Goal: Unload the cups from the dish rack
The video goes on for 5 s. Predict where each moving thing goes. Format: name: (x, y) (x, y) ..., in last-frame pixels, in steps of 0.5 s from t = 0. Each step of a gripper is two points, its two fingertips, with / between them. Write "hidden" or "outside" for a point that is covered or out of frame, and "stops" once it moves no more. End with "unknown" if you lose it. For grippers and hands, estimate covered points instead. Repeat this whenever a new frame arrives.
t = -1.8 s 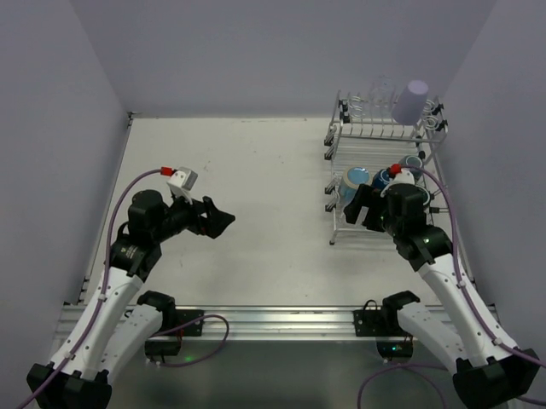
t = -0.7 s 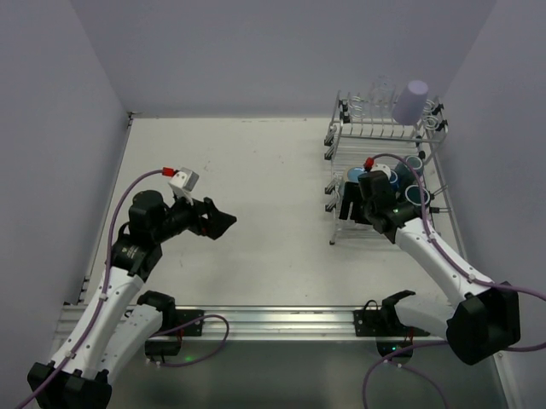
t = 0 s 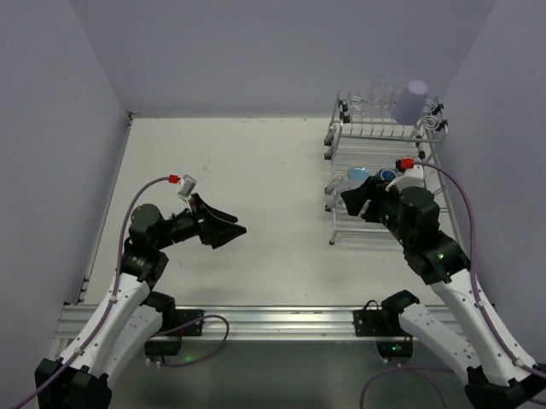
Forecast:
clear glass tumbler: (340, 195) (288, 206) (269, 211) (250, 180) (201, 190) (184, 198) stops
clear glass tumbler: hidden hidden (390, 214) (390, 214) (390, 214) (390, 214) hidden hidden hidden hidden (328, 202)
robot's left gripper: (238, 220)/(245, 229) (254, 219)/(256, 223) (259, 215)/(260, 216) (257, 187)/(258, 187) (211, 186)/(211, 186) (185, 195)/(199, 195) (180, 165)/(208, 164) (231, 205)/(253, 217) (232, 205)/(252, 221) (237, 207)/(254, 223) (259, 215)/(269, 228)
robot's right gripper: (344, 193)/(363, 196) (292, 203)/(300, 203) (274, 214)/(280, 214) (275, 221)/(287, 221) (294, 233)/(314, 230) (298, 235)/(319, 231) (320, 222)/(344, 223) (373, 212)/(401, 226) (376, 207)/(403, 222) (382, 208)/(401, 219) (364, 199)/(383, 206)

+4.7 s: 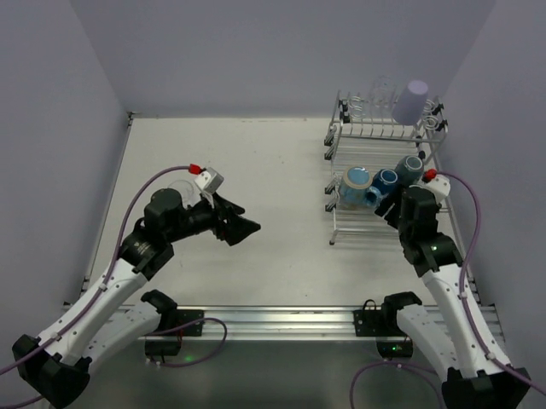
clear glass tumbler: hidden (328, 202) (300, 209) (267, 197) (222, 164) hidden (174, 186) (179, 188) hidden hidden (179, 188)
robot's left gripper: (245, 211)/(260, 226) (269, 220)/(277, 229) (283, 219)/(286, 226) (283, 216)/(283, 216) (212, 168)/(212, 168) (181, 180)/(181, 180) (185, 187)/(185, 186) (184, 191)/(194, 190) (184, 171)/(209, 170) (213, 195)/(235, 201) (221, 196)/(242, 205)
robot's right gripper: (384, 201)/(404, 213) (331, 202)/(345, 204) (303, 213)/(311, 213) (289, 219)/(297, 218) (300, 226)/(316, 225) (303, 231)/(322, 228) (302, 233)/(321, 230) (303, 233)/(322, 231) (321, 206)/(345, 208) (347, 180)/(377, 187) (345, 177)/(375, 181)

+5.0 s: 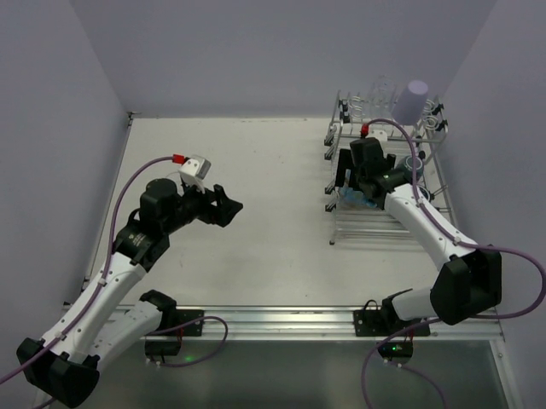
light blue patterned mug with orange inside: (356, 187) (356, 187) (358, 187) (345, 189) (303, 203) (287, 202) (276, 200) (256, 197) (238, 166) (232, 180) (220, 178)
robot's left gripper: (221, 196)/(242, 205) (222, 197)/(242, 206) (225, 198)/(245, 207) (242, 199)/(256, 207) (272, 202)/(279, 209) (279, 206)/(284, 210) (277, 208)/(277, 209) (257, 215)/(258, 216) (251, 168)/(253, 169) (245, 181)/(247, 182) (231, 179)/(239, 181)
robot's right gripper: (345, 177)/(375, 181) (343, 178)/(373, 181) (343, 179)/(369, 181) (350, 166)/(378, 171) (307, 195)/(322, 198) (293, 196)/(302, 198) (288, 193)/(289, 197) (292, 189)/(291, 193) (297, 195)/(308, 198) (315, 206)/(334, 208) (318, 210)/(338, 213)

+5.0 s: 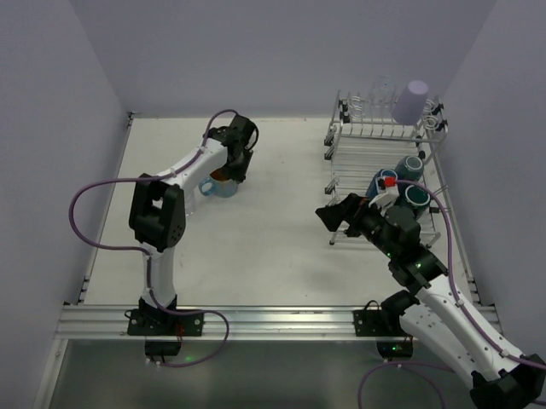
dark blue mug with cream inside: (382, 187) (382, 187) (382, 187) (382, 187) (380, 188) (362, 185) (335, 193) (310, 205) (295, 201) (269, 179) (262, 177)
robot's left gripper: (232, 180)/(239, 182) (227, 161)/(251, 169) (244, 173)/(268, 191) (238, 210)/(259, 230) (239, 211)/(260, 231) (257, 209)/(274, 225) (288, 208)/(298, 215) (305, 213)/(307, 216) (293, 218)/(294, 218) (281, 183)/(283, 183) (268, 185)/(270, 185)
robot's right gripper: (318, 210)/(338, 212) (337, 198)/(362, 203) (370, 174)/(399, 186) (373, 176)/(402, 185) (369, 179)/(392, 186) (369, 172)/(393, 181) (330, 197)/(340, 201) (312, 207)/(316, 210) (315, 206)/(321, 212) (329, 202)/(347, 209) (332, 210)/(350, 215)

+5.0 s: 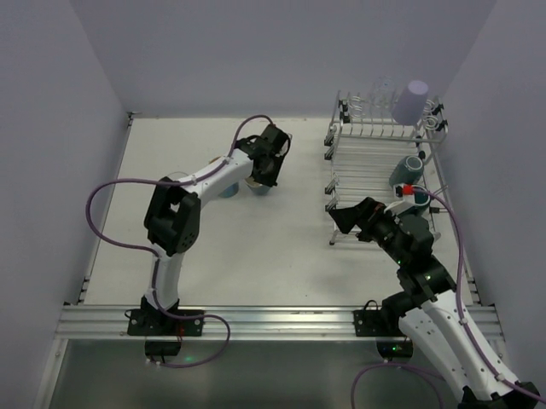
dark green mug: (413, 204) (413, 204) hidden (413, 204) (411, 203) (407, 201) (387, 195) (335, 197) (313, 204) (291, 210) (233, 222)
robot's left gripper: (268, 184)/(270, 185) (262, 176)/(272, 179) (257, 161)/(280, 169) (235, 183)/(258, 197) (229, 209)/(251, 225) (232, 211)/(252, 227) (245, 214)/(262, 229) (287, 224)/(296, 236) (300, 219)/(307, 228) (296, 221)/(296, 222) (238, 230)/(239, 230)
robot's right gripper: (331, 210)/(350, 216) (335, 211)/(356, 217) (358, 194)/(386, 204) (400, 192)/(427, 210) (400, 196)/(426, 212) (397, 191)/(422, 206) (382, 186)/(406, 198) (327, 198)/(339, 201) (307, 216)/(311, 218) (304, 215)/(306, 216) (315, 207)/(328, 207)

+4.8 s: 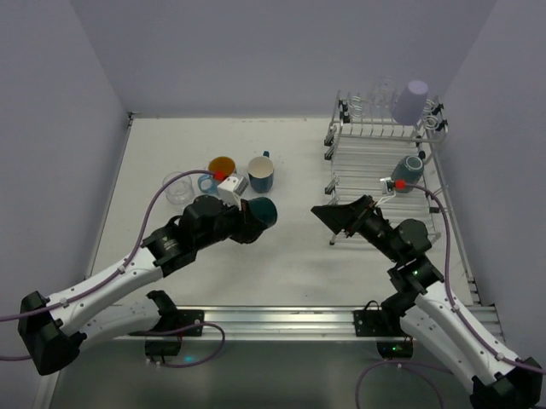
dark green mug: (257, 216) (205, 229) (201, 232) (200, 233) (200, 233) hidden hidden hidden hidden (200, 233) (200, 233)
grey-teal cup: (407, 173) (407, 173) (407, 173) (407, 173) (407, 173) (407, 173) (407, 173) (407, 173) (407, 173) (390, 183) (379, 188)
robot's left gripper: (264, 224)/(265, 224) (217, 232)/(219, 232) (207, 233)/(214, 234) (199, 212)/(221, 215) (218, 200)/(236, 213) (229, 218)/(243, 237) (231, 220)/(245, 240) (232, 219)/(246, 239) (231, 218)/(246, 237) (234, 217)/(249, 235) (256, 214)/(268, 227)
robot's right gripper: (313, 208)/(320, 207) (313, 215)/(329, 216) (317, 218)/(335, 217) (324, 211)/(346, 213) (385, 181)/(411, 197) (397, 164)/(423, 179) (394, 162)/(421, 173) (401, 158)/(423, 167) (398, 161)/(421, 170) (388, 173)/(411, 184) (378, 179)/(399, 191)

